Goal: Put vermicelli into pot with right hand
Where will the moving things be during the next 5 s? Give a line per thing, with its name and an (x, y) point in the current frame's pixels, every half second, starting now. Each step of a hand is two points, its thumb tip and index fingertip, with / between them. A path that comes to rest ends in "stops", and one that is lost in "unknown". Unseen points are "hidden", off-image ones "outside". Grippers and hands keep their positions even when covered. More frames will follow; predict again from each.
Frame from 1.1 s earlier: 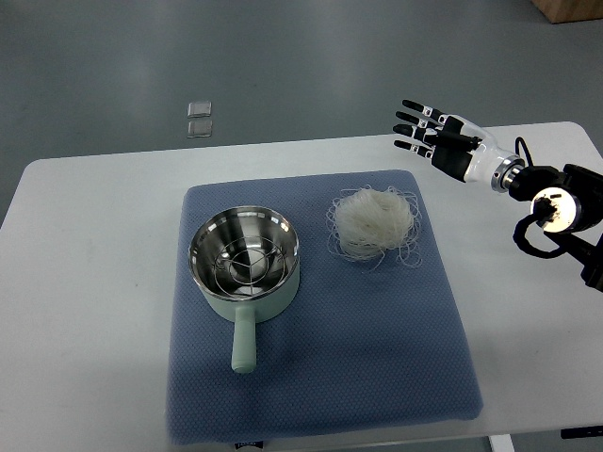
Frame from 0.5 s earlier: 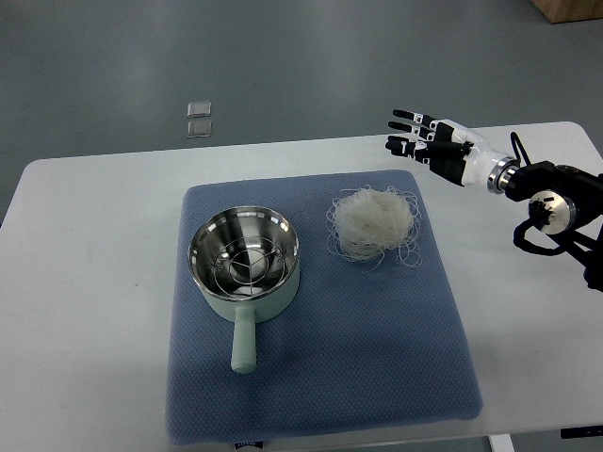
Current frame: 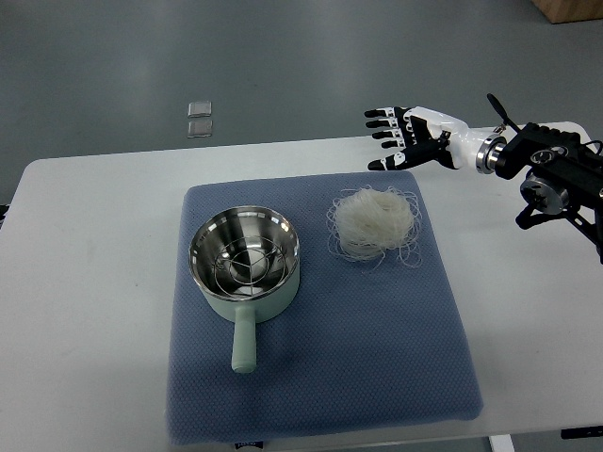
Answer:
white vermicelli bundle: (374, 223) (374, 223) (374, 223) (375, 226) (378, 231) (370, 193) (322, 171) (265, 195) (241, 235) (241, 250) (242, 249)
right robot hand: (369, 167)/(382, 145) (376, 218)/(359, 173) (379, 239)/(351, 185) (377, 237)/(353, 190) (367, 221)/(360, 199) (359, 176)/(351, 156) (311, 149)/(300, 127) (252, 171)/(239, 148) (237, 209)/(204, 172) (265, 209)/(228, 153) (297, 187)/(273, 121)

